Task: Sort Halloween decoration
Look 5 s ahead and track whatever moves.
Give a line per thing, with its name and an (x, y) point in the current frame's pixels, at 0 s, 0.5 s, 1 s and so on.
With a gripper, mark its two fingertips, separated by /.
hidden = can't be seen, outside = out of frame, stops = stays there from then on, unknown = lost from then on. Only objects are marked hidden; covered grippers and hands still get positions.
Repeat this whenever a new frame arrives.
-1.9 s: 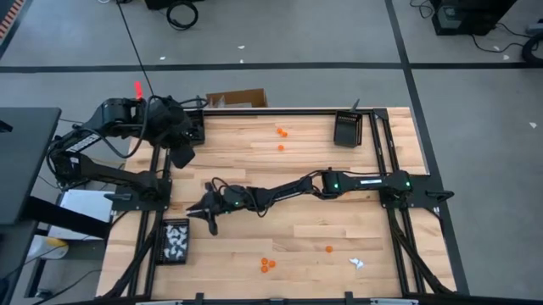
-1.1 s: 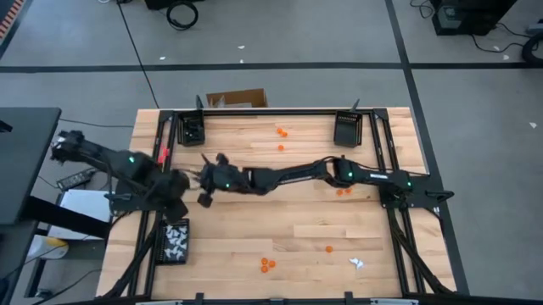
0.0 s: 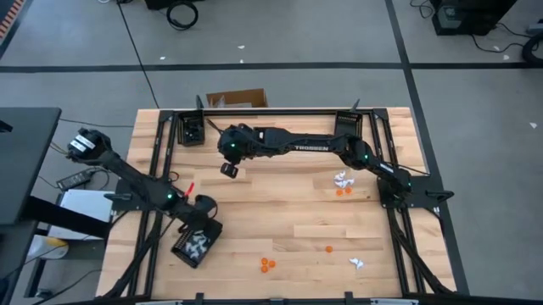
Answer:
robot's left gripper: (213, 231)/(218, 234) (209, 215)/(215, 218) (185, 197)/(192, 200) (193, 195)/(199, 199) (219, 202)/(222, 209) (208, 200)/(211, 207) (204, 188)/(208, 195) (204, 174)/(208, 182) stops
robot's right gripper: (224, 155)/(225, 151) (228, 181)/(229, 177) (208, 219)/(208, 215) (218, 225)/(221, 212) (278, 201)/(282, 190) (338, 256)/(340, 246) (354, 272)/(355, 261) (352, 267)/(354, 257) (353, 264)/(355, 255) (355, 269)/(357, 262) (350, 270)/(351, 267)

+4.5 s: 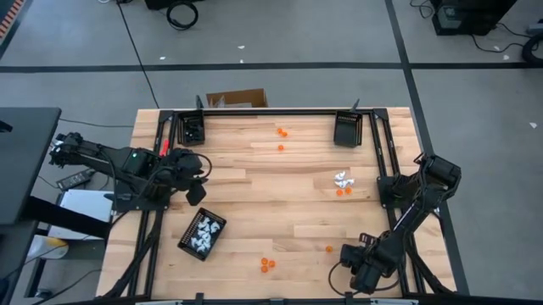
robot's left gripper: (204, 172)/(208, 180) (202, 173)/(206, 180) (199, 173)/(203, 180) (199, 173)/(203, 180) (200, 173)/(204, 180) (200, 174)/(203, 181) (192, 167)/(195, 175) (191, 166)/(194, 175) (191, 160)/(195, 168) (195, 159)/(199, 167) (222, 163)/(226, 170)
robot's right gripper: (355, 269)/(357, 262) (350, 270)/(351, 267) (348, 265)/(352, 255) (346, 261)/(350, 253) (342, 258)/(345, 254) (320, 270)/(321, 268) (267, 220)/(268, 218) (225, 201)/(226, 199) (210, 224)/(211, 220) (228, 217)/(234, 206) (289, 225)/(296, 216)

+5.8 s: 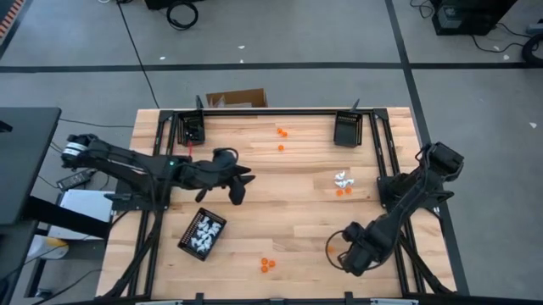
robot's left gripper: (251, 170)/(255, 176) (255, 173)/(259, 179) (254, 173)/(258, 179) (254, 173)/(258, 179) (254, 171)/(258, 177) (243, 164)/(247, 170) (218, 154)/(222, 161) (206, 157)/(210, 164) (205, 163)/(208, 170) (235, 201)/(235, 208) (228, 218)/(228, 225)
robot's right gripper: (359, 262)/(369, 257) (359, 268)/(368, 263) (358, 270)/(366, 266) (359, 268)/(363, 266) (355, 264)/(359, 262) (309, 244)/(313, 242) (243, 208)/(246, 206) (209, 218)/(211, 214) (220, 213)/(227, 204) (287, 187)/(296, 180) (312, 183)/(321, 179)

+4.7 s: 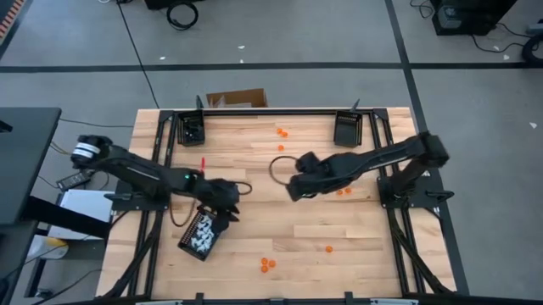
small white ghost: (206, 223) (199, 224) stops
robot's left gripper: (240, 213)/(239, 220) (223, 215)/(224, 222) (231, 191)/(233, 198) (240, 174)/(242, 181) (238, 173)/(241, 180) (238, 173)/(241, 179) (238, 171)/(241, 178) (238, 170)/(241, 177) stops
robot's right gripper: (300, 183)/(309, 178) (320, 187)/(329, 182) (342, 188)/(351, 185) (340, 185)/(348, 183) (342, 186)/(349, 185) (340, 184)/(346, 183) (351, 184)/(357, 181) (352, 183)/(359, 181) (350, 180)/(356, 178) (351, 175)/(358, 171) (349, 171)/(357, 165)

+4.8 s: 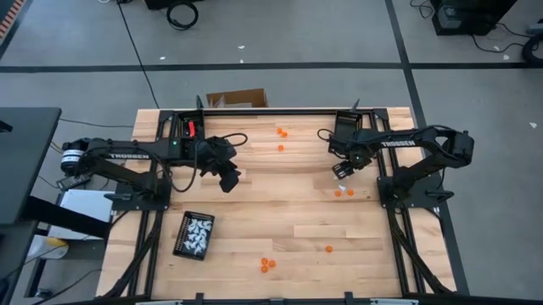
robot's left gripper: (237, 168)/(240, 174) (237, 167)/(240, 173) (237, 166)/(240, 172) (237, 166)/(241, 172) (232, 167)/(236, 173) (220, 163)/(224, 169) (215, 163)/(218, 169) (206, 165)/(209, 172) (207, 163)/(209, 171) (206, 163)/(209, 170) (207, 159)/(211, 166)
robot's right gripper: (349, 172)/(358, 167) (348, 168)/(356, 164) (350, 172)/(359, 168) (350, 172)/(355, 169) (338, 168)/(340, 167) (267, 173)/(269, 172) (213, 202)/(215, 200) (205, 226)/(209, 220) (235, 192)/(243, 184) (304, 176)/(314, 170) (338, 178)/(349, 176)

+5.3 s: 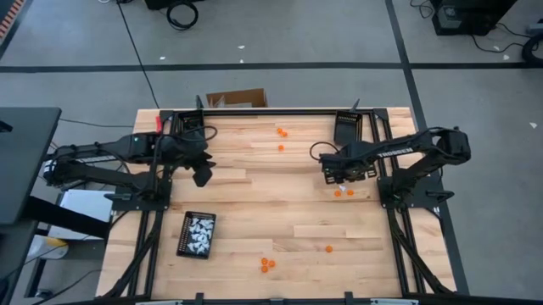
small white ghost: hidden hidden hidden (332, 169) hidden (206, 212) (205, 221) stops
robot's left gripper: (212, 158)/(216, 164) (220, 157)/(224, 163) (223, 156)/(228, 162) (213, 163)/(218, 168) (213, 168)/(217, 173) (210, 169)/(214, 173) (206, 167)/(210, 171) (213, 162)/(217, 166) (214, 159)/(219, 163) (231, 155)/(236, 158) (243, 172)/(248, 176)
robot's right gripper: (342, 180)/(352, 179) (344, 177)/(352, 176) (342, 175)/(343, 174) (289, 168)/(291, 167) (240, 192)/(241, 190) (208, 215)/(209, 212) (205, 225)/(209, 217) (243, 192)/(249, 184) (274, 183)/(280, 176) (322, 188)/(330, 183) (341, 190)/(348, 184)

